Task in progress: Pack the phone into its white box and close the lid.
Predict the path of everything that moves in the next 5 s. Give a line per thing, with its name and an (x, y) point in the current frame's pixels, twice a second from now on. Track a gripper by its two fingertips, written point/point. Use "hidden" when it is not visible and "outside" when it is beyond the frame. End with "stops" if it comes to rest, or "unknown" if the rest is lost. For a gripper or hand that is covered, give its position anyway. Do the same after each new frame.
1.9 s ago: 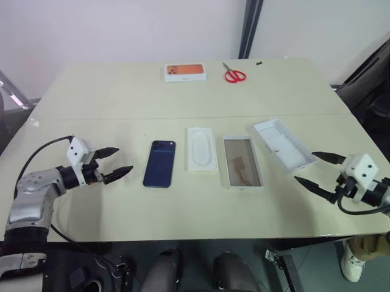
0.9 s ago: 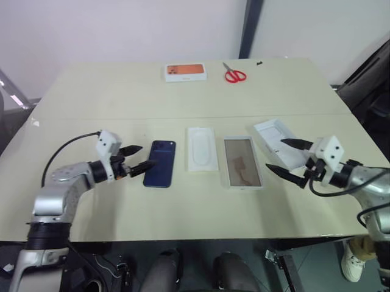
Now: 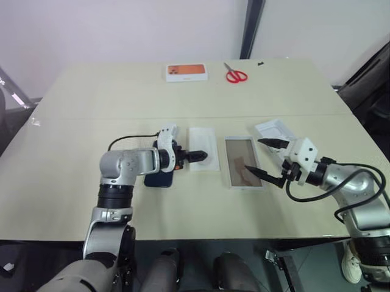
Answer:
white insert tray: (204, 149) (206, 149) (208, 146) (203, 141) (199, 131) (206, 122) (211, 140) (213, 156) (212, 157) stops
white box base with brown interior: (243, 162) (245, 163) (246, 163) (246, 163) (240, 161) (213, 160) (214, 160) (214, 160) (212, 160) stops
left gripper: (207, 155)/(208, 155) (201, 156)/(203, 155) (198, 154)/(199, 153) (193, 150)/(194, 149) (188, 141)/(190, 140) (195, 133)/(196, 132) (199, 149)/(201, 149) (200, 160)/(204, 160) (187, 157)/(193, 163) (174, 153)/(183, 167) (166, 151)/(178, 165)
right gripper: (257, 141)/(244, 165) (258, 141)/(245, 166) (256, 151)/(244, 177) (245, 173)/(240, 197) (235, 182)/(234, 187) (212, 175)/(211, 183) (238, 157)/(232, 170) (250, 148)/(242, 162) (232, 155)/(227, 164) (214, 162)/(212, 165) (208, 158)/(208, 159)

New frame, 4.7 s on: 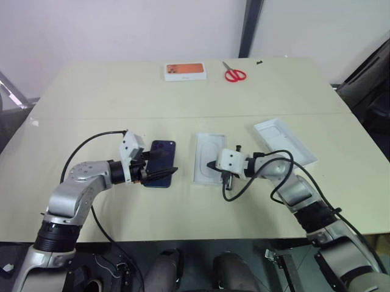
white insert tray: (210, 159) (210, 159) (210, 159) (217, 160) (221, 162) stops
white box base with brown interior: (210, 159) (210, 159) (210, 159) (217, 161) (222, 163) stops
left gripper: (169, 152)/(179, 169) (165, 151)/(178, 162) (180, 160)/(182, 161) (198, 170)/(199, 170) (205, 173)/(206, 174) (204, 173)/(205, 174) (205, 174)/(206, 175) (200, 170)/(201, 171) (168, 154)/(172, 155) (143, 159)/(146, 158) (150, 162)/(157, 160)
right gripper: (207, 164)/(207, 165) (209, 153)/(208, 155) (245, 157)/(244, 158) (239, 162)/(238, 163) (240, 170)/(239, 171) (241, 178)/(240, 178) (246, 171)/(245, 171) (246, 158)/(245, 158) (218, 140)/(217, 140) (174, 151)/(173, 152) (175, 156)/(175, 157)

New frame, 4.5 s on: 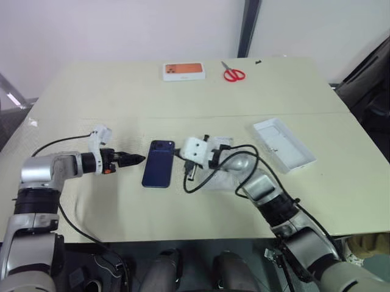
dark blue phone: (158, 164) (161, 165) (163, 165) (166, 165) (168, 163) (169, 161) (168, 163) (167, 164) (167, 160) (167, 152) (167, 152)
left gripper: (143, 159)/(146, 158) (150, 162)/(157, 160) (157, 163)/(166, 161) (161, 162)/(169, 159) (167, 161)/(175, 159) (176, 161)/(182, 159) (174, 163)/(181, 161) (171, 165)/(176, 163) (170, 164)/(172, 162) (169, 156)/(171, 155) (170, 157)/(173, 156)
right gripper: (174, 151)/(173, 152) (175, 156)/(175, 157) (177, 159)/(177, 160) (180, 159)/(179, 160) (182, 157)/(181, 159) (181, 158)/(180, 159) (180, 158)/(180, 159) (181, 158)/(180, 159) (180, 153)/(179, 156) (185, 140)/(183, 149) (210, 170)/(208, 180)

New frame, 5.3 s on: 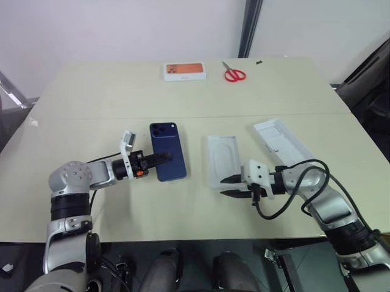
dark blue phone: (168, 151) (170, 152) (167, 144) (182, 151) (199, 163) (201, 166) (201, 168) (209, 169) (224, 172) (233, 172) (241, 172)
white insert tray: (224, 162) (225, 161) (207, 167) (202, 168) (201, 167) (201, 167) hidden hidden hidden hidden hidden
white box base with brown interior: (224, 162) (225, 162) (207, 167) (202, 169) (201, 169) (201, 169) (201, 169) (210, 170) (224, 173) (233, 173) (242, 173)
left gripper: (171, 157)/(173, 156) (173, 157)/(176, 156) (170, 149)/(172, 147) (184, 156)/(186, 156) (196, 161)/(199, 160) (190, 159)/(195, 157) (180, 165)/(182, 164) (192, 170)/(193, 170) (204, 175)/(205, 175) (214, 176)/(215, 176) (223, 176)/(225, 177)
right gripper: (220, 182)/(220, 192) (221, 184)/(221, 189) (203, 191)/(203, 194) (219, 178)/(217, 192) (231, 164)/(228, 182) (230, 155)/(225, 172) (227, 156)/(225, 161) (218, 170)/(217, 171) (246, 166)/(245, 167) (252, 168)/(252, 169) (259, 170)/(259, 171)

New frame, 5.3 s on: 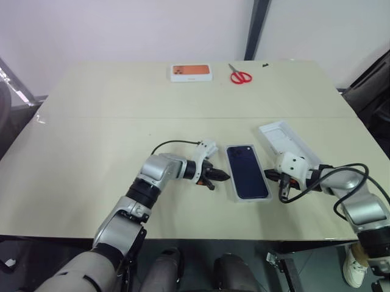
dark blue phone: (247, 172) (246, 171) (245, 170) (244, 169) stops
white box base with brown interior: (247, 173) (246, 172) (246, 171) stops
white box lid with blue phone picture: (289, 147) (289, 147) (288, 147) (287, 146) (285, 146) (279, 141) (238, 132) (206, 142) (206, 164) (219, 162) (235, 163)
left gripper: (229, 176)/(230, 177) (215, 158)/(222, 168) (198, 149)/(205, 168) (187, 158)/(189, 184) (188, 160)/(189, 190) (190, 159)/(192, 188) (185, 144)/(192, 168) (183, 137)/(193, 155) (194, 151)/(199, 161) (213, 163)/(215, 164) (221, 161)/(222, 162)
right gripper: (263, 171)/(263, 172) (276, 149)/(267, 161) (288, 140)/(273, 157) (291, 152)/(274, 166) (284, 159)/(273, 166) (277, 158)/(273, 159) (237, 152)/(234, 151) (207, 162)/(204, 161) (208, 181)/(205, 179) (228, 164)/(225, 162) (253, 149)/(251, 148)

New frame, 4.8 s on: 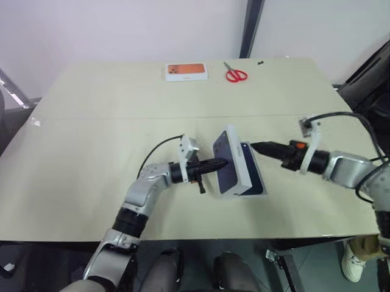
white box base with brown interior: (243, 170) (244, 170) (244, 170) (246, 171) (246, 171) (246, 171) (247, 171) (248, 171) (250, 170) stops
white box lid with blue phone picture: (232, 161) (239, 166) (242, 168) (246, 167) (244, 169) (246, 169) (245, 168) (248, 168) (250, 167) (252, 167) (253, 168)
left gripper: (227, 161)/(229, 162) (212, 162)/(213, 162) (219, 169)/(221, 170) (224, 166)/(225, 167) (224, 165)/(225, 165) (217, 168)/(218, 169) (224, 169)/(225, 169) (226, 167)/(228, 168) (228, 165)/(230, 166) (230, 165)/(232, 166) (231, 167)/(232, 168)
right gripper: (252, 146)/(250, 145) (255, 153)/(254, 153) (255, 156)/(254, 157) (260, 158)/(260, 158) (260, 161)/(260, 161) (261, 157)/(260, 158) (260, 159)/(260, 160) (263, 158)/(263, 159) (266, 160)/(265, 162) (269, 160)/(269, 161) (274, 144)/(274, 145)

